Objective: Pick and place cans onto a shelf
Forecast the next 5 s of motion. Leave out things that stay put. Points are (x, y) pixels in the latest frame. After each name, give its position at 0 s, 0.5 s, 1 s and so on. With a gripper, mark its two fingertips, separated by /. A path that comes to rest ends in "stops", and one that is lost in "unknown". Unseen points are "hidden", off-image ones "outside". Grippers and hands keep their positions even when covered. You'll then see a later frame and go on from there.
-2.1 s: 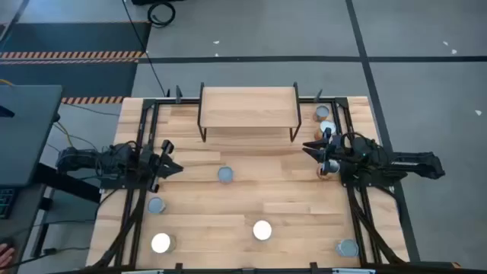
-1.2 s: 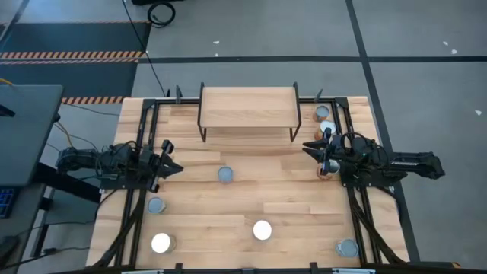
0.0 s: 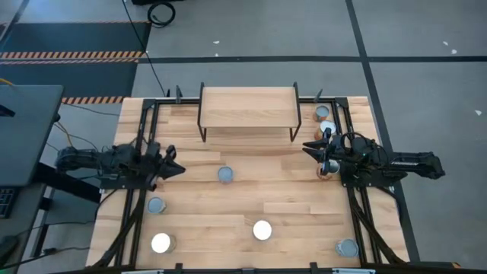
can with red and blue label: (225, 174) (225, 174) (225, 174) (225, 174) (225, 175) (227, 174) (233, 167) hidden hidden hidden (216, 92)
robot's left gripper: (186, 171)/(185, 172) (203, 163)/(203, 163) (218, 160)/(221, 171) (221, 165)/(220, 183) (227, 166)/(225, 184) (226, 170)/(227, 183) (233, 146)/(235, 160) (208, 92)/(216, 103) (210, 86)/(218, 95) (210, 85)/(219, 96) (212, 84)/(222, 95)
robot's right gripper: (302, 148)/(303, 143) (302, 148)/(303, 143) (302, 148)/(303, 143) (302, 148)/(303, 143) (302, 148)/(303, 143) (302, 148)/(303, 143) (302, 147)/(303, 143) (302, 147)/(303, 143) (303, 141)/(305, 136) (304, 138)/(306, 133) (305, 137)/(307, 132)

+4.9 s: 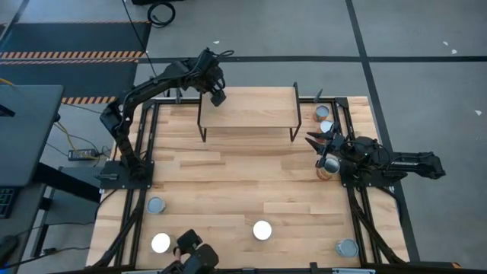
can with green label: (157, 205) (157, 205) (157, 205) (157, 205) hidden hidden hidden hidden (174, 205) (180, 204) (213, 161)
robot's left gripper: (212, 84)/(222, 96) (215, 78)/(224, 91) (202, 131)/(208, 148) (169, 177)/(178, 194) (151, 199)/(162, 214) (148, 202)/(158, 217) (150, 200)/(160, 214) (160, 201)/(168, 216) (171, 195)/(175, 212) (181, 195)/(183, 208) (210, 149)/(216, 163)
robot's right gripper: (304, 137)/(307, 133) (305, 137)/(307, 132) (306, 136)/(307, 132) (302, 151)/(302, 147) (270, 171)/(270, 166) (262, 169)/(263, 164) (262, 169)/(262, 164) (261, 166)/(262, 161) (262, 170)/(262, 164) (263, 173)/(264, 168) (278, 142)/(281, 138)

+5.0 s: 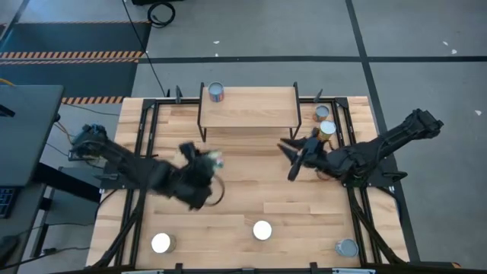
can with green label: (213, 161) (214, 112) (217, 115) (220, 119) (218, 115) (217, 116) (217, 114) (217, 113) (216, 112) stops
robot's left gripper: (210, 149)/(216, 163) (210, 106)/(217, 118) (217, 109)/(219, 118) (216, 112)/(219, 123) (214, 110)/(217, 123) (214, 112)/(217, 125) (215, 111)/(218, 124) (212, 109)/(216, 123) (212, 108)/(215, 123) stops
robot's right gripper: (278, 142)/(281, 138) (285, 135)/(288, 130) (285, 132)/(288, 128) (285, 133)/(289, 128) (285, 133)/(289, 128) (285, 135)/(289, 130) (284, 147)/(287, 142) (283, 154)/(288, 145) stops

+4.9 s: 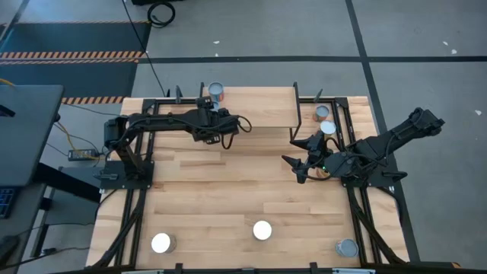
robot's left gripper: (208, 107)/(211, 122) (208, 109)/(211, 124) (208, 109)/(211, 124) (210, 112)/(216, 125) (212, 124)/(215, 127) (216, 117)/(216, 118) (219, 111)/(220, 111) (204, 117)/(204, 117) (203, 111)/(203, 112) (226, 122)/(227, 122) (222, 113)/(222, 114)

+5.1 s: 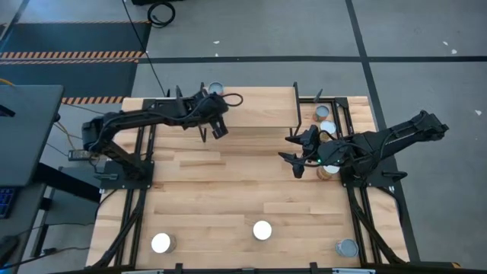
robot's left gripper: (221, 112)/(221, 112) (215, 101)/(215, 102) (210, 102)/(210, 102) (212, 106)/(212, 106) (214, 109)/(214, 109) (214, 102)/(214, 103) (224, 129)/(225, 129) (216, 148)/(216, 148) (205, 155)/(207, 162) (204, 156)/(207, 168) (204, 156)/(207, 168)
robot's right gripper: (278, 153)/(285, 139) (278, 153)/(285, 138) (277, 149)/(285, 135) (277, 149)/(284, 135) (277, 149)/(284, 135) (277, 147)/(284, 133) (276, 189)/(279, 171) (328, 246)/(326, 224) (354, 269)/(352, 243) (355, 266)/(352, 241) (354, 261)/(351, 236)

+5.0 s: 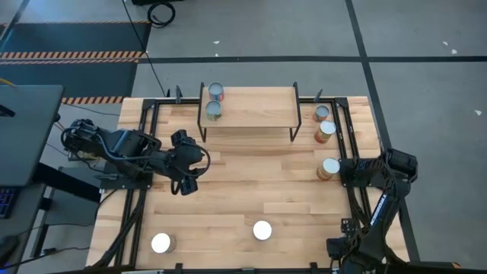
can with teal label: hidden hidden hidden hidden (259, 164) (257, 165) hidden hidden (253, 172) (253, 172) hidden
robot's left gripper: (204, 156)/(207, 168) (204, 155)/(207, 168) (197, 151)/(199, 164) (184, 142)/(186, 154) (183, 127)/(187, 139) (195, 106)/(199, 117) (195, 105)/(199, 116) (189, 110)/(193, 121) stops
robot's right gripper: (354, 261)/(351, 236) (354, 257)/(350, 233) (352, 250)/(350, 233) (290, 209)/(293, 195) (267, 176)/(273, 164) (261, 176)/(263, 163) (251, 182)/(251, 165) (245, 184)/(242, 165) (249, 185)/(247, 166) (249, 184)/(248, 166) (250, 182)/(249, 163)

